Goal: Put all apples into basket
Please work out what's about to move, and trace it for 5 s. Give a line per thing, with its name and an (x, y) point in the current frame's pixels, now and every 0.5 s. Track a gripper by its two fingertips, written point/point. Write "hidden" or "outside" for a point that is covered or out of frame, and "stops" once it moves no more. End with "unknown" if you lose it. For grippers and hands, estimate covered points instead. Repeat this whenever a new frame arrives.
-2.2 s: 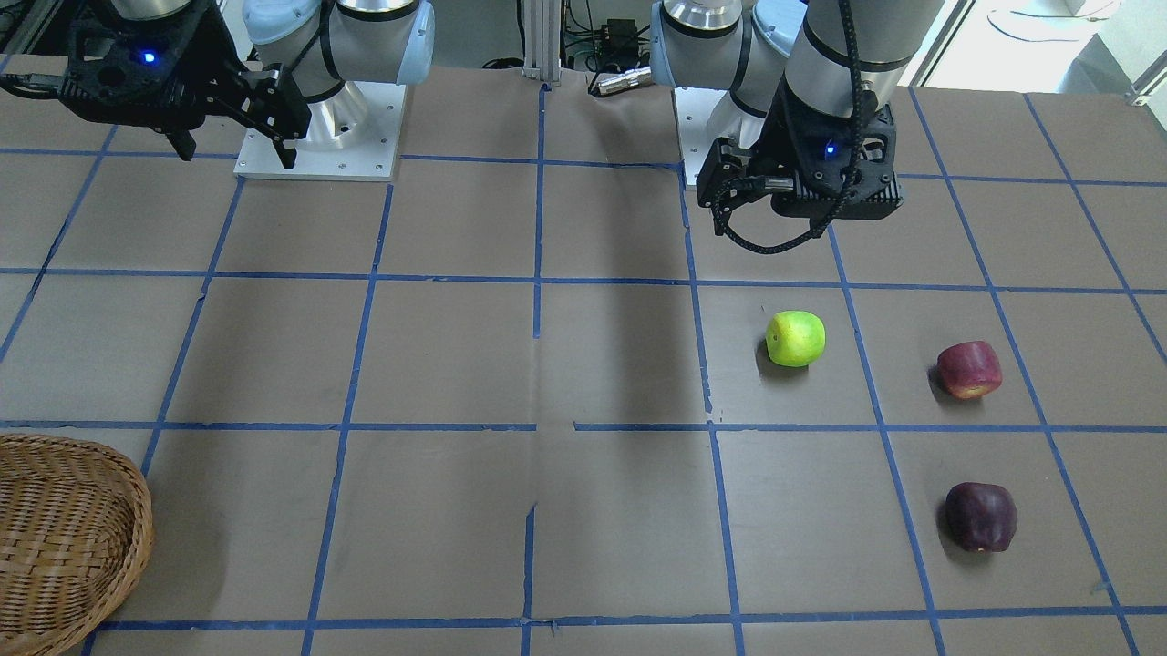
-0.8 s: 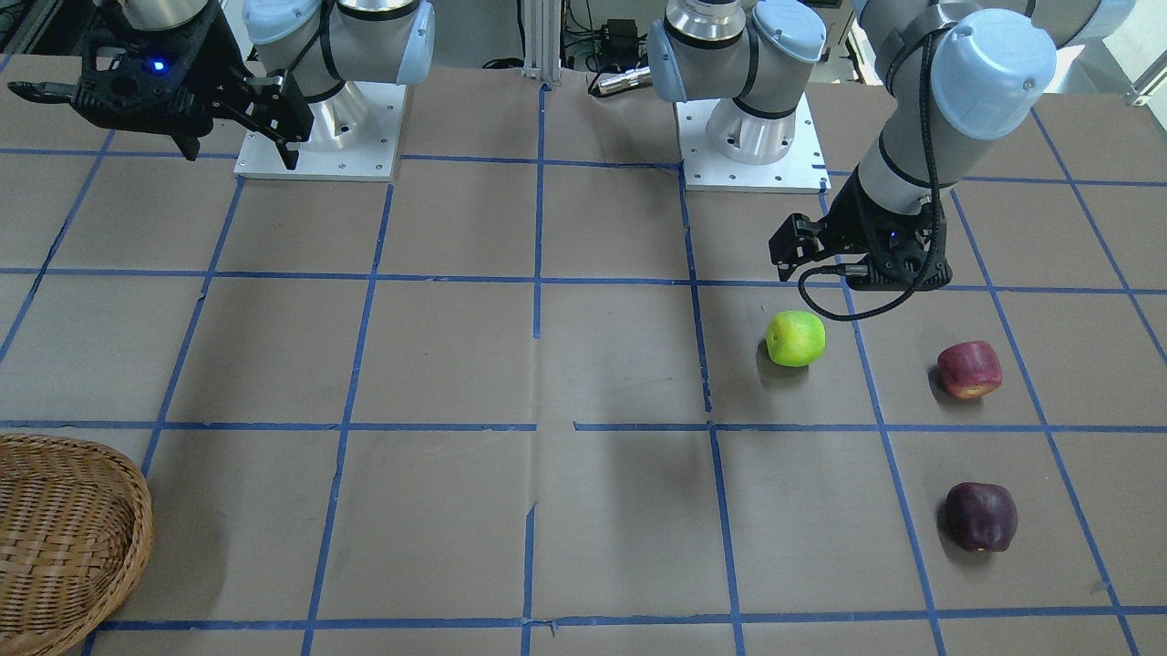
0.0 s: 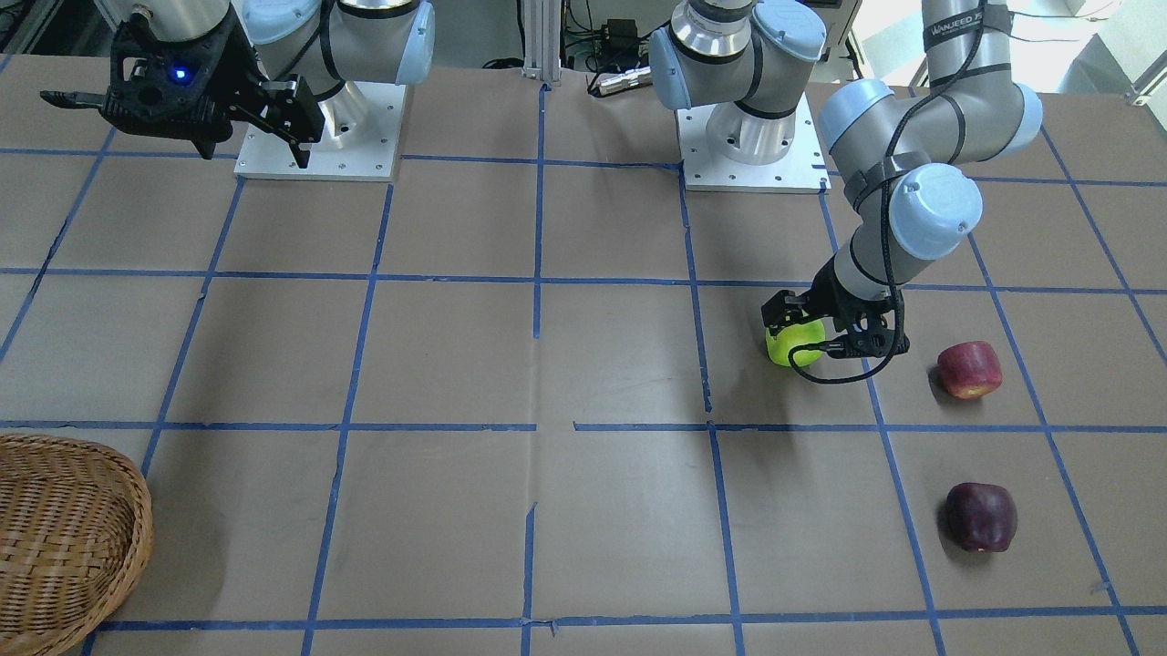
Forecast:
green apple: (795, 339) (741, 357) (686, 374) (635, 391) (596, 405) (557, 419) (545, 419) stops
robot's left gripper: (826, 330)/(768, 333) (814, 343)/(771, 346) (775, 363)/(733, 373) (635, 384)/(592, 398) (571, 404)/(527, 420) (597, 402)/(535, 421) (719, 385)/(651, 394) (897, 360)/(827, 357) (1026, 354)/(959, 346) (1000, 367)/(939, 360) (984, 374)/(934, 369)
robot's right gripper: (306, 161)/(220, 153) (304, 160)/(218, 152) (290, 165)/(200, 156) (299, 186)/(208, 181) (275, 209)/(181, 200) (275, 304)/(185, 295) (356, 325)/(271, 327) (505, 362)/(432, 380) (549, 378)/(482, 397) (571, 388)/(507, 409) (573, 404)/(512, 425)

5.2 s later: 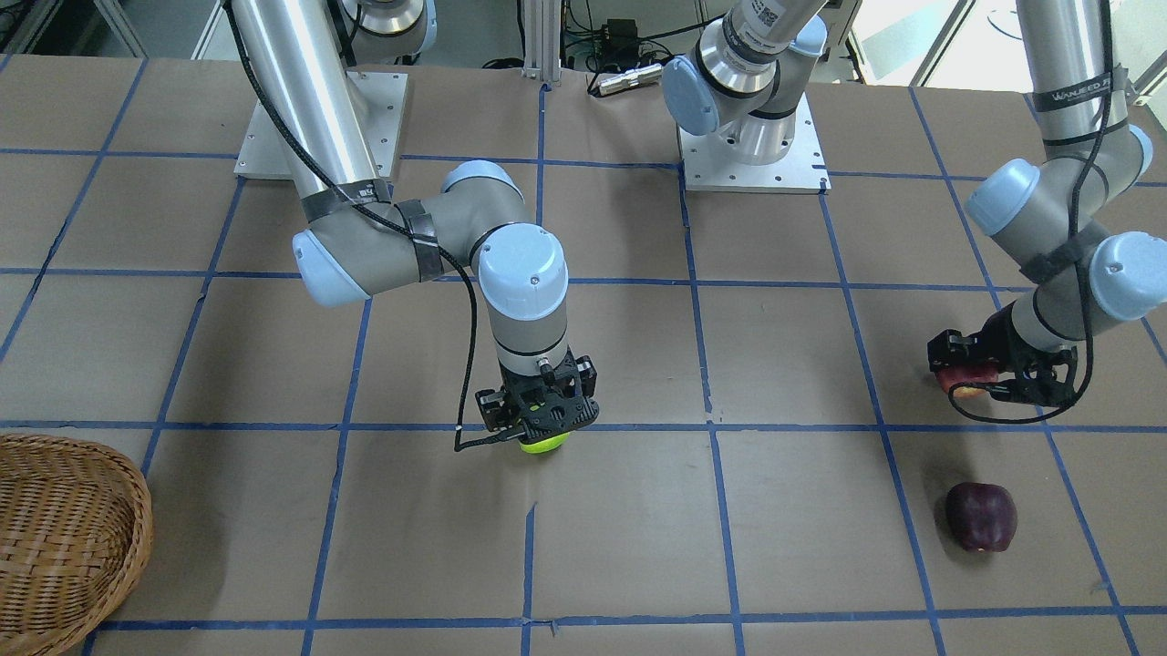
green apple: (543, 423) (363, 461) (243, 487) hidden hidden hidden hidden hidden hidden hidden hidden
red apple: (968, 370) (835, 371) (703, 380) (572, 403) (553, 408) (542, 412) (532, 415) stops
robot's left gripper: (978, 370)/(929, 365) (889, 356)/(840, 361) (709, 370)/(658, 382) (588, 396)/(537, 405) (565, 405)/(508, 414) (609, 416)/(545, 428) (773, 430)/(706, 445) (939, 429)/(867, 430) (1042, 480)/(966, 471) (1022, 513)/(952, 502) (1006, 515)/(945, 506)
robot's right gripper: (568, 412)/(512, 431) (479, 434)/(420, 445) (194, 492)/(123, 491) outside outside outside outside (232, 444)/(146, 451) (471, 401)/(393, 413) (558, 419)/(490, 434) (559, 401)/(494, 413)

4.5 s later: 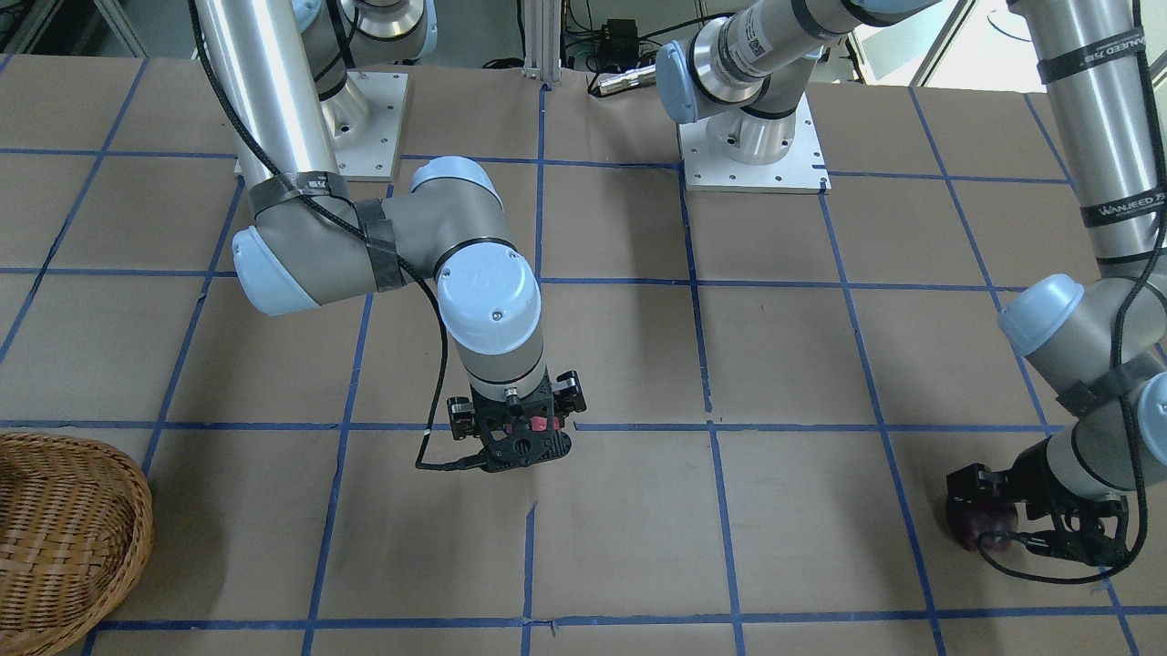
red apple: (532, 415) (532, 415) (529, 417) (468, 446) (348, 472) (128, 492) (6, 511) (11, 529) stops
dark purple apple: (979, 518) (970, 503) (956, 487) (857, 426) (748, 388) (625, 389) (550, 392) (539, 398) stops
robot's left gripper: (1024, 511)/(954, 500) (1008, 515)/(944, 505) (976, 486)/(922, 479) (882, 413)/(831, 414) (754, 364)/(705, 374) (607, 376)/(556, 386) (567, 384)/(516, 390) (570, 388)/(504, 391) (611, 355)/(537, 349) (712, 273)/(632, 266) (779, 228)/(697, 216)
robot's right gripper: (556, 419)/(487, 434) (559, 403)/(494, 414) (563, 398)/(501, 409) (548, 428)/(494, 436) (331, 475)/(264, 469) (60, 483)/outside (34, 513)/outside (39, 531)/outside (91, 504)/outside (333, 452)/(246, 462) (527, 394)/(456, 408)

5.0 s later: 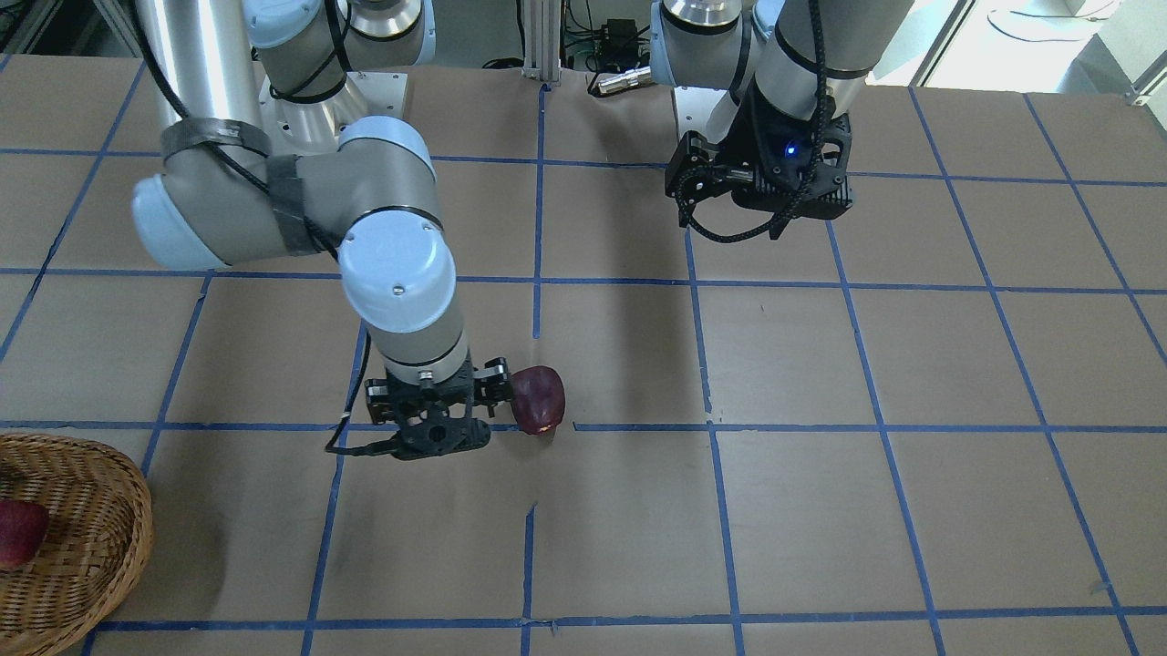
dark purple apple: (536, 399) (536, 399) (532, 402) (455, 453) (232, 506) (74, 537) (52, 550) (55, 564) (58, 577) stops
robot's left gripper: (779, 228)/(697, 215) (812, 228)/(729, 218) (820, 225)/(738, 218) stops
robot's right gripper: (529, 394)/(458, 407) (565, 388)/(501, 401) (571, 414)/(519, 422) (532, 451)/(477, 456) (250, 541)/(184, 538) (93, 566)/(27, 562) (92, 567)/(27, 566) (94, 548)/(9, 547) (102, 398)/(10, 397) (212, 251)/(121, 249) (311, 215)/(222, 212)

